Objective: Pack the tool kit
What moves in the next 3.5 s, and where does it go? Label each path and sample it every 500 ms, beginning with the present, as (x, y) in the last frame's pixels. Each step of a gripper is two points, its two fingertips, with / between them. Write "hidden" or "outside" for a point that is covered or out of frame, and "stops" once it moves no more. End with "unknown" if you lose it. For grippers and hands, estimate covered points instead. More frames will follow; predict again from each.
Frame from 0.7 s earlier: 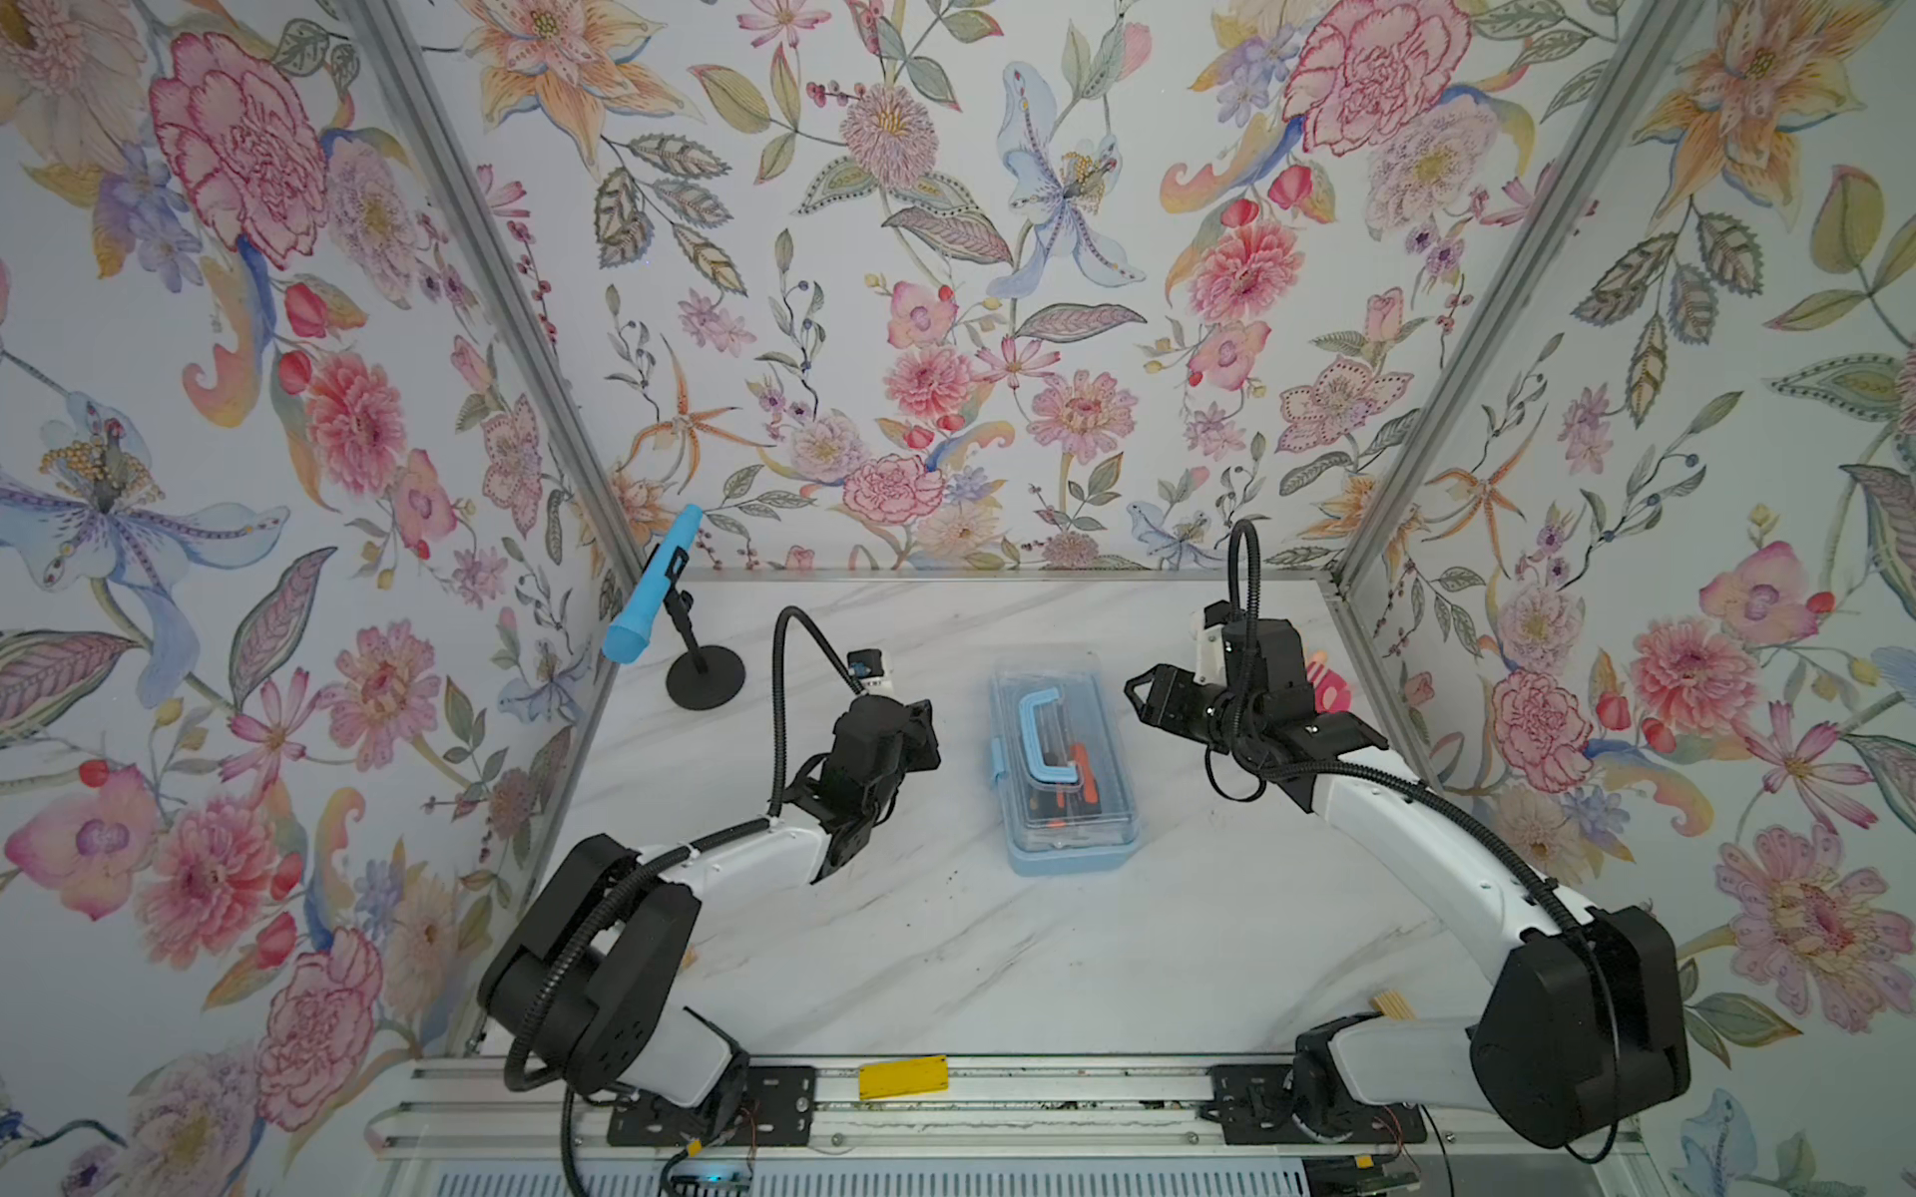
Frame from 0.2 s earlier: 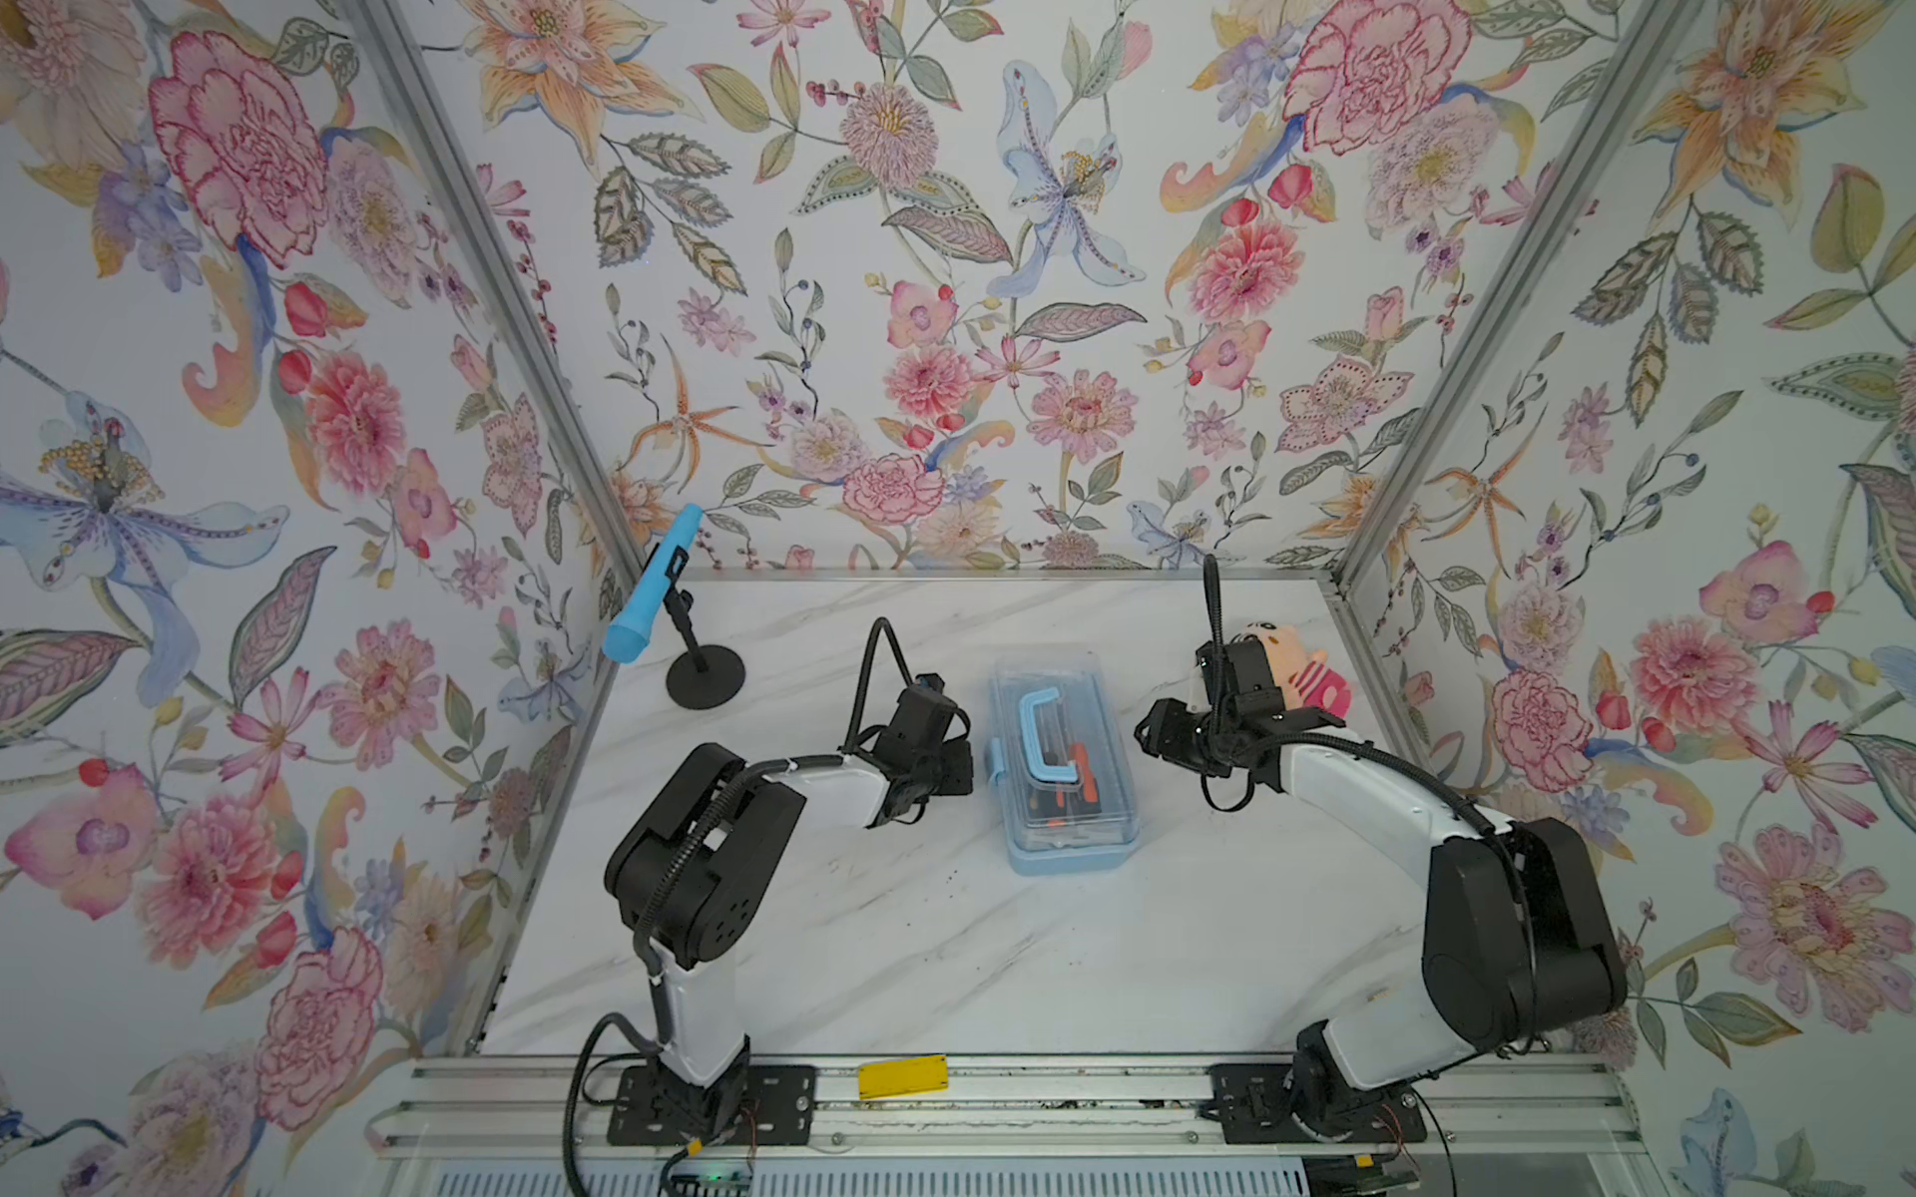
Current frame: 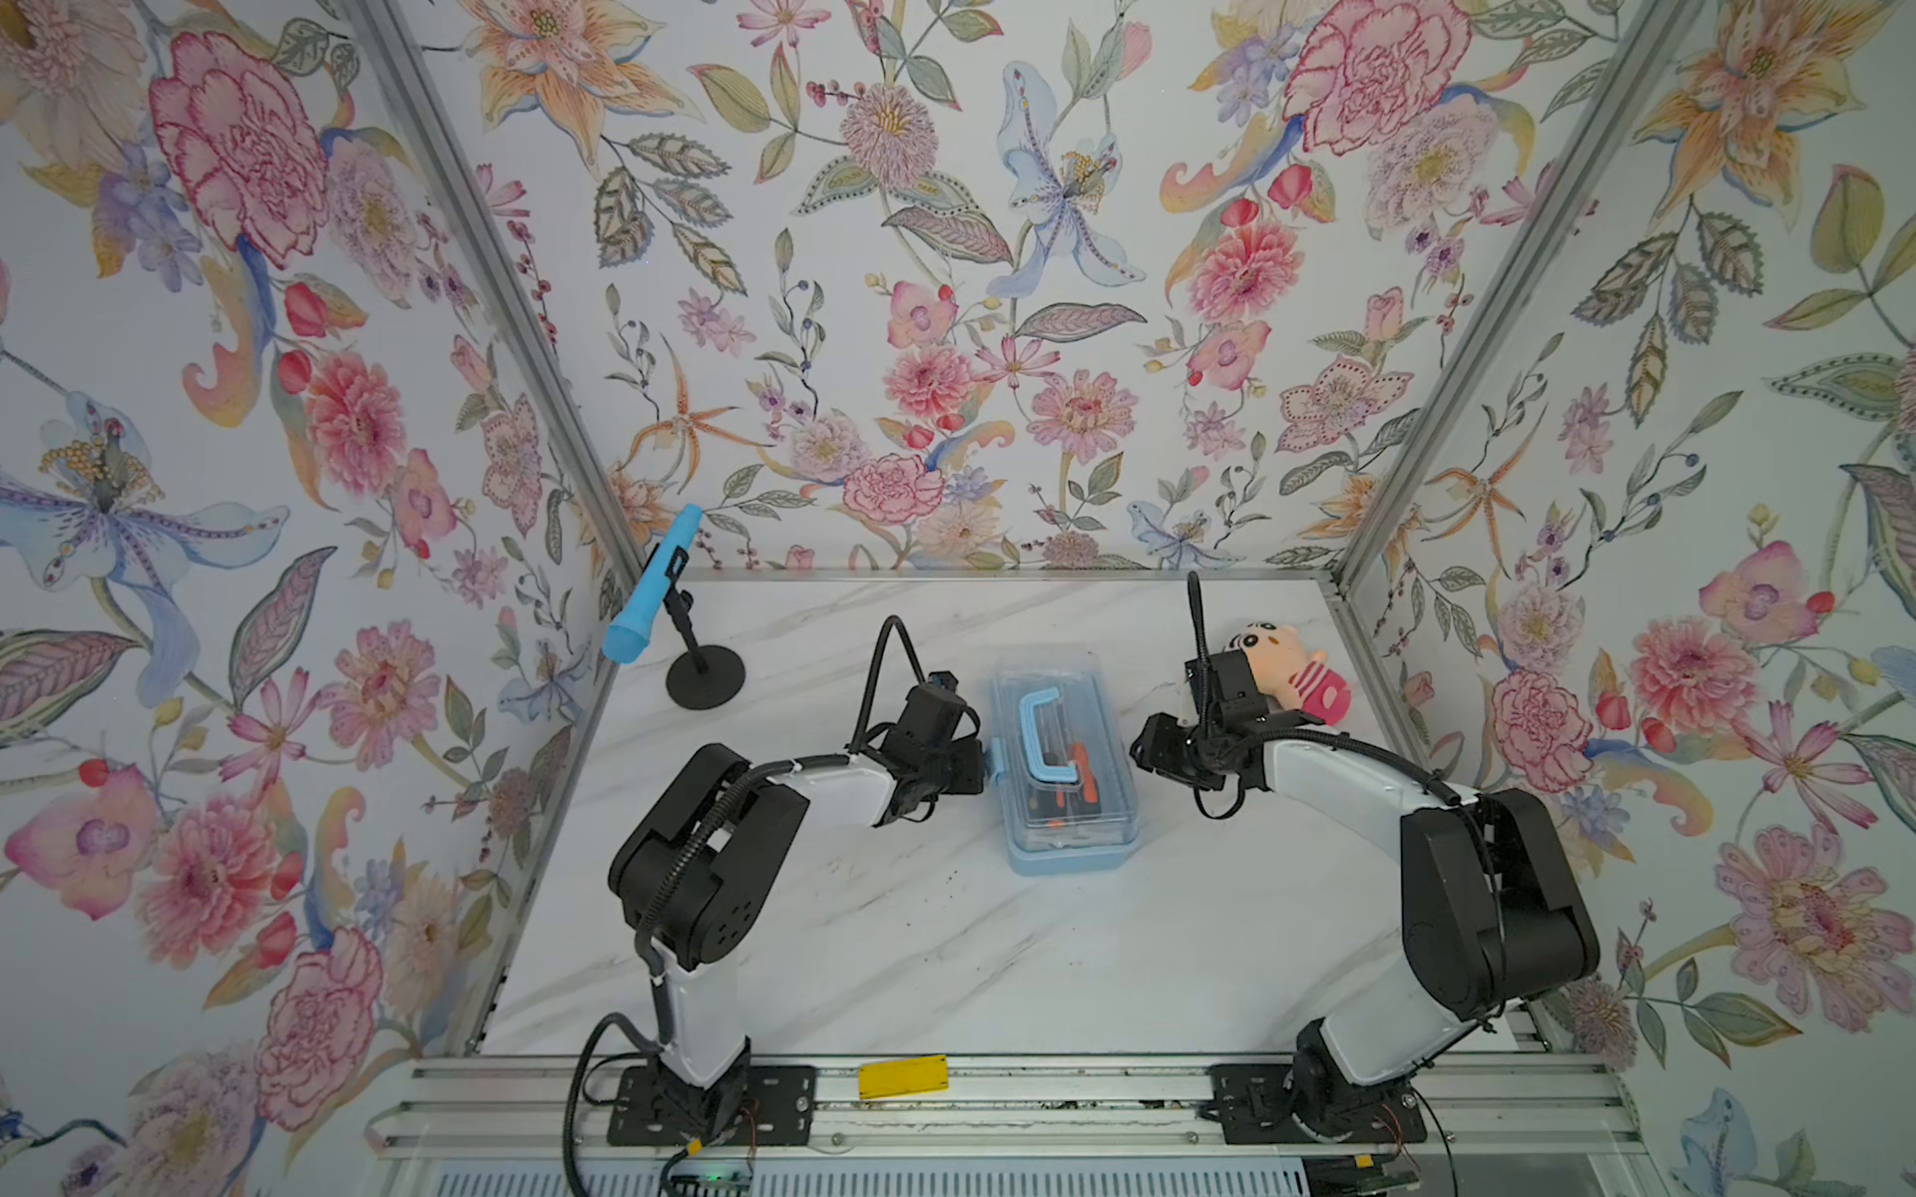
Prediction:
left gripper: (979, 742)/(988, 769) (979, 742)/(988, 769) (979, 742)/(988, 769) (963, 728)/(978, 748) (875, 684)/(922, 687) (743, 691)/(835, 685) (635, 790)/(707, 757) (671, 769)/(751, 754)
right gripper: (1135, 766)/(1132, 745) (1130, 770)/(1128, 748) (1126, 775)/(1125, 752) (1127, 767)/(1126, 741) (1151, 731)/(1171, 719) (1170, 730)/(1233, 727) (1177, 715)/(1239, 715) (1224, 703)/(1293, 700)

